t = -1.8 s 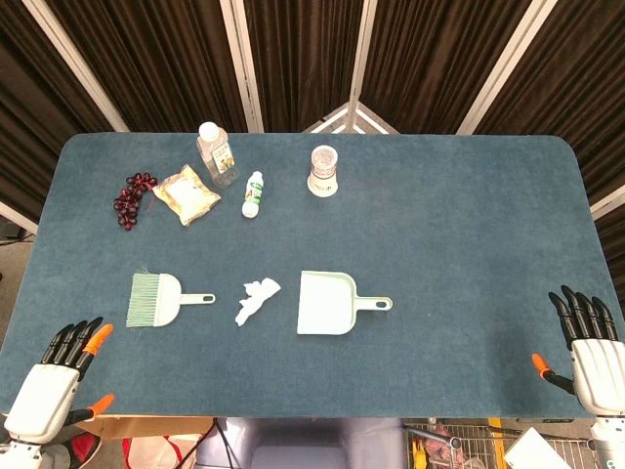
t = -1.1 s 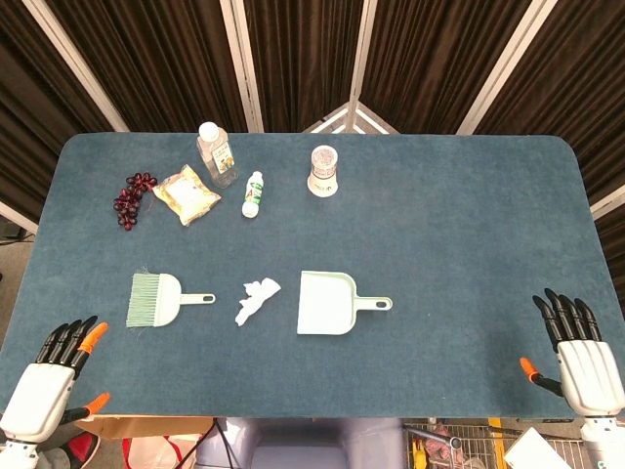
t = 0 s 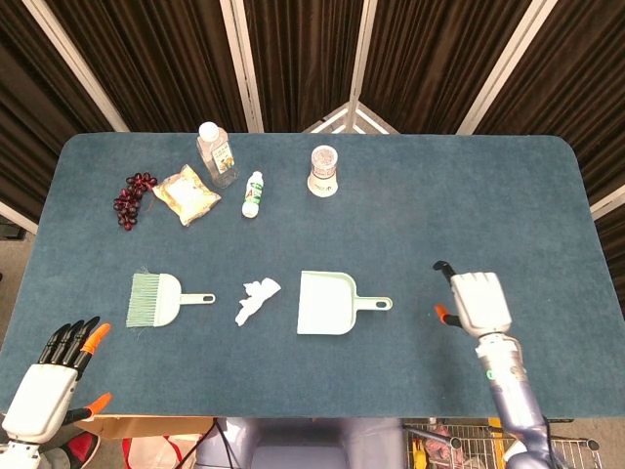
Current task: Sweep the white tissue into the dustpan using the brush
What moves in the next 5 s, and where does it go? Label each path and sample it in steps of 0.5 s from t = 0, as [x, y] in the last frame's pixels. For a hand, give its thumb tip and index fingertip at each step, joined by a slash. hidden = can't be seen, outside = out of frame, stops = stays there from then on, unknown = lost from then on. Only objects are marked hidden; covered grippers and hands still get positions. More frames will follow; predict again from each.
left robot hand: [109, 395]/[108, 325] [110, 394]/[110, 324] [112, 394]/[112, 323] [114, 393]/[114, 323] [117, 392]/[117, 321] [130, 374]/[133, 305] [159, 341]/[164, 291] [182, 320]/[188, 287] [194, 312]/[200, 284] stops
right robot hand: [436, 307]/[435, 267] [394, 318]/[393, 288] [384, 317]/[384, 290] [384, 314]/[384, 291] [381, 312]/[382, 292] [380, 311]/[381, 292] [377, 311]/[376, 292] [375, 309]/[374, 291] [376, 306]/[375, 287] stops

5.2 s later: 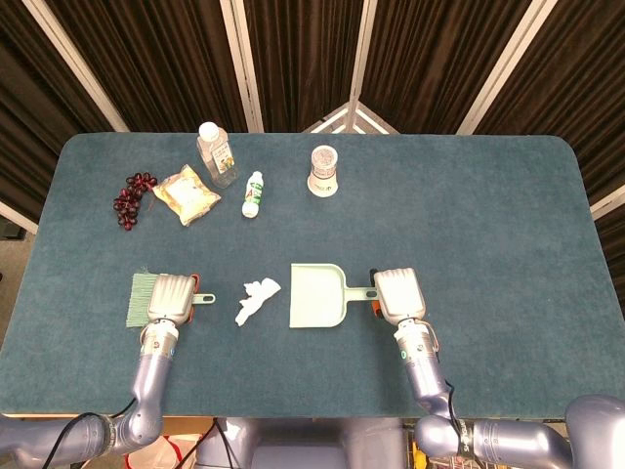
green hand brush: [163, 299] [166, 298] [172, 294] [182, 291] [202, 295] [221, 301] [244, 304] [268, 296] [289, 293] [252, 272] [232, 273]
crumpled white tissue: [257, 299] [257, 299] [257, 299] [257, 299] [257, 299] [257, 299] [258, 298] [270, 296] [288, 295] [276, 292] [277, 292]
left robot hand: [190, 313]/[196, 286] [195, 312]/[201, 287] [196, 303]/[199, 283] [197, 299]/[199, 280] [216, 302]/[216, 284] [234, 308]/[235, 289] [257, 310]/[258, 290] [281, 302]/[281, 284] [298, 300]/[297, 281] [260, 282]/[261, 263] [241, 281]/[243, 263]

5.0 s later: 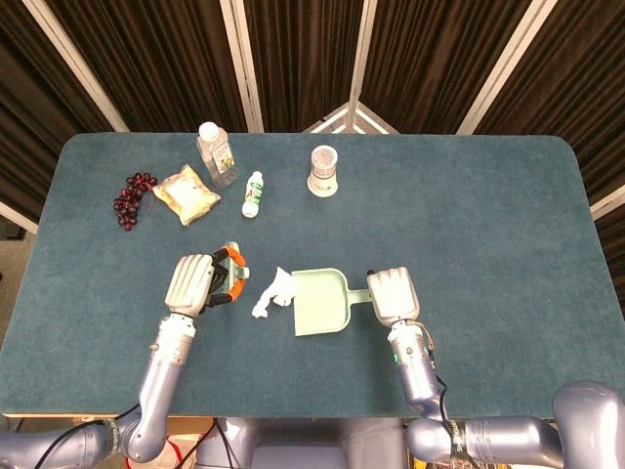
green hand brush: [232, 273] [274, 288] [305, 294] [319, 289] [311, 275] [280, 248] [236, 241] [215, 261] [212, 287] [204, 298] [196, 301]
green dustpan: [328, 301] [330, 299] [327, 301] [329, 298] [330, 299] [337, 300] [344, 300] stops
crumpled white tissue: [277, 292] [282, 294] [307, 298] [324, 299] [322, 300] [328, 300] [334, 300] stops
left robot hand: [241, 281]/[243, 263] [280, 297]/[282, 279] [311, 307]/[313, 289] [325, 306]/[326, 287] [317, 291]/[317, 272] [281, 272]/[284, 250] [236, 271]/[241, 249] [214, 288]/[221, 267] [205, 299]/[211, 278] [188, 313]/[201, 273] [168, 304]/[180, 242]
right robot hand: [375, 302]/[371, 283] [377, 301]/[374, 282] [375, 303]/[371, 284] [377, 301]/[373, 282] [378, 302]/[374, 283] [385, 303]/[381, 284] [393, 302]/[388, 277] [397, 301]/[389, 260] [410, 302]/[398, 250] [416, 303]/[404, 248] [416, 299]/[404, 247]

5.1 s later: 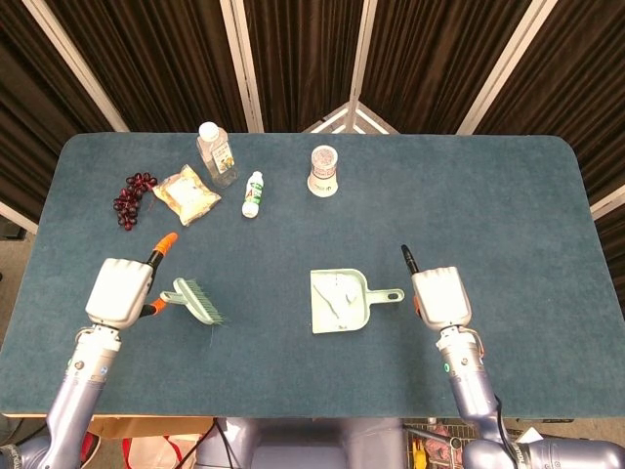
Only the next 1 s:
green hand brush: [194, 301] [182, 311] [176, 322]
left robot hand: [164, 301]/[176, 234] [146, 288]/[145, 222] [127, 326]/[123, 255]
right robot hand: [416, 298]/[403, 246] [425, 293]/[414, 241] [432, 304]/[420, 252]

